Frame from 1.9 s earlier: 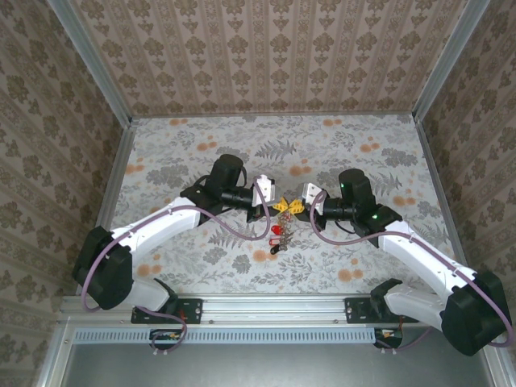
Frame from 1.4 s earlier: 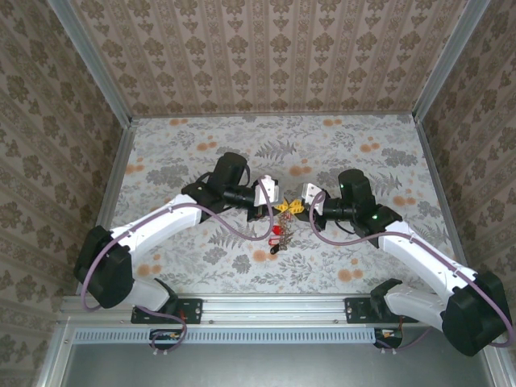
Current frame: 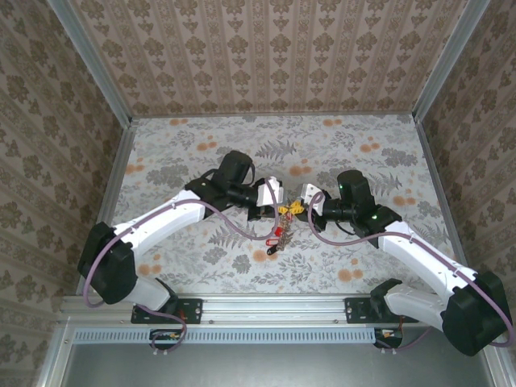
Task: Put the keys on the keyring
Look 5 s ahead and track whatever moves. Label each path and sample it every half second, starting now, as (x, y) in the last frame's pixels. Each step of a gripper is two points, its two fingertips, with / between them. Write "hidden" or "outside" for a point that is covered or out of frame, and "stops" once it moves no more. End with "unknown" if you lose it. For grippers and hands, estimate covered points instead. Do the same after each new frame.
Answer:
robot's left gripper: (287, 206)/(286, 211) (288, 209)/(288, 209) (289, 208)/(289, 208) (289, 205)/(289, 205) (288, 203)/(288, 203) (291, 203)/(291, 203) stops

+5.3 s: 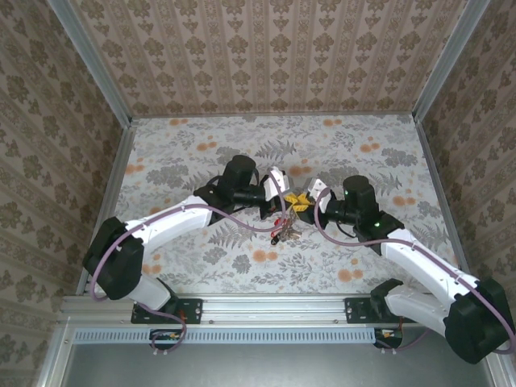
robot's right gripper: (293, 208)/(296, 201) (299, 206)/(304, 196) (300, 199)/(301, 197) (302, 202)/(303, 200) (298, 208)/(300, 204) (294, 208)/(296, 205) (302, 203)/(304, 200) (296, 200)/(298, 197) (293, 197)/(294, 195) (294, 202)/(295, 200) (298, 206)/(298, 205)

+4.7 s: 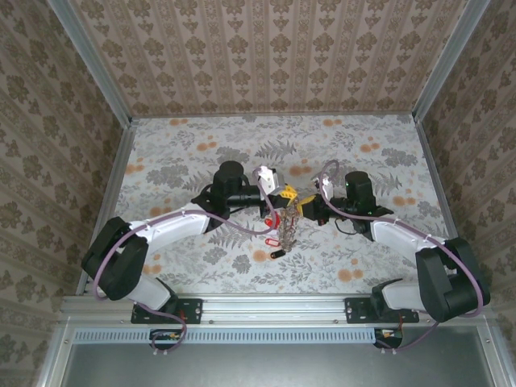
robot's left gripper: (296, 195)/(296, 195) (292, 200)/(292, 201) (288, 202)/(289, 207) (289, 204)/(289, 210) (289, 208)/(289, 208) (291, 206)/(291, 206) (292, 205)/(292, 205) (291, 204)/(291, 204) stops

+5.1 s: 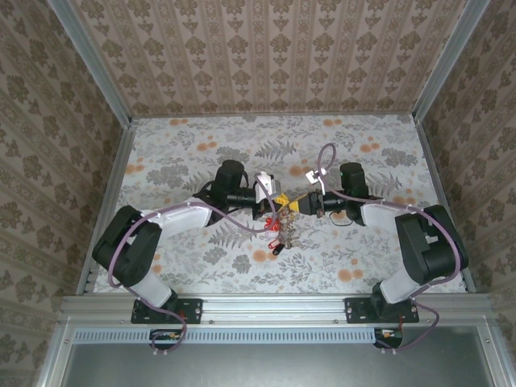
metal keyring disc with tagged keys: (285, 227) (281, 223) (280, 220) (281, 220) (272, 219) (266, 219) stops
robot's left gripper: (288, 202)/(288, 202) (291, 194)/(291, 194) (289, 194)/(289, 196) (274, 189)/(275, 193) (251, 187)/(254, 191) (226, 183)/(232, 188) (185, 174)/(214, 183) (160, 186)/(189, 190) (163, 185)/(191, 189) (158, 180)/(186, 181) (157, 181)/(185, 182)
robot's right gripper: (290, 205)/(290, 205) (289, 201)/(289, 201) (291, 198)/(292, 199) (303, 205)/(311, 206) (294, 229)/(302, 229) (279, 229)/(289, 228) (337, 188)/(360, 185) (343, 181)/(364, 179) (344, 178)/(371, 177) stops

